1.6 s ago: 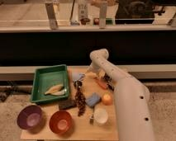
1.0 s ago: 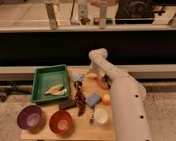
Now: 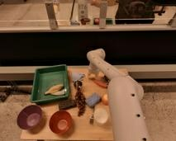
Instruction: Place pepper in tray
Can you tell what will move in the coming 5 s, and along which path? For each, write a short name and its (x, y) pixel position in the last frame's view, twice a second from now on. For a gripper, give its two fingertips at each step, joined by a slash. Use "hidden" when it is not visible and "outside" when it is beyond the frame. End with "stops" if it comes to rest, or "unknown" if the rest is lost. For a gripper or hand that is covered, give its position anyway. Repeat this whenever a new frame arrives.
red chili pepper: (100, 83) (100, 83) (99, 83) (98, 83) (98, 82) (97, 82) (97, 82) (96, 81) (92, 81) (89, 81) (86, 80)
robot's right gripper: (98, 78)/(86, 76) (99, 78)/(86, 76) (101, 78)/(86, 78) (101, 79)/(86, 80) (97, 80)/(91, 81) (95, 80)/(94, 80) (95, 77)/(94, 77) (93, 75)/(92, 75) (91, 72)/(87, 72) (84, 70)/(81, 71) (83, 70)/(76, 71)

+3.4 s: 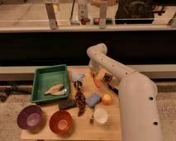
red chili pepper: (96, 81) (93, 81) (90, 81) (87, 80) (84, 80) (80, 80) (77, 79) (74, 79) (71, 78) (68, 78) (65, 78)
robot's right gripper: (94, 75)/(93, 75) (90, 72)/(88, 72) (87, 71)/(83, 71) (83, 70)/(77, 71) (76, 70)/(74, 71) (75, 71)/(71, 71) (73, 70)/(69, 71) (71, 69)/(67, 70) (67, 70)/(64, 70) (62, 70)/(61, 70) (62, 70)/(58, 71)

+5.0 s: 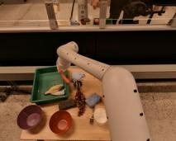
red chili pepper: (65, 78) (64, 78) (64, 77) (63, 77) (62, 77) (62, 77) (61, 77) (61, 77) (60, 77) stops
robot's right gripper: (62, 70)/(58, 71) (60, 70)/(57, 71) (62, 70)/(54, 71) (59, 70)/(55, 71) (59, 70)/(53, 71) (59, 70)/(52, 71) (58, 70)/(53, 70) (59, 69)/(52, 70) (57, 69)/(53, 70) stops

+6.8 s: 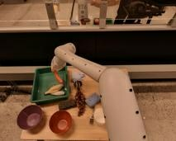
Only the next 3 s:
red chili pepper: (58, 77) (56, 77) (54, 76) (51, 74) (50, 74) (50, 74) (51, 75)
robot's right gripper: (55, 69)/(52, 69) (53, 69)/(52, 69) (50, 68)/(49, 68) (47, 66)/(46, 66) (47, 65)/(42, 66) (51, 65)/(37, 67) (54, 64)/(38, 66)

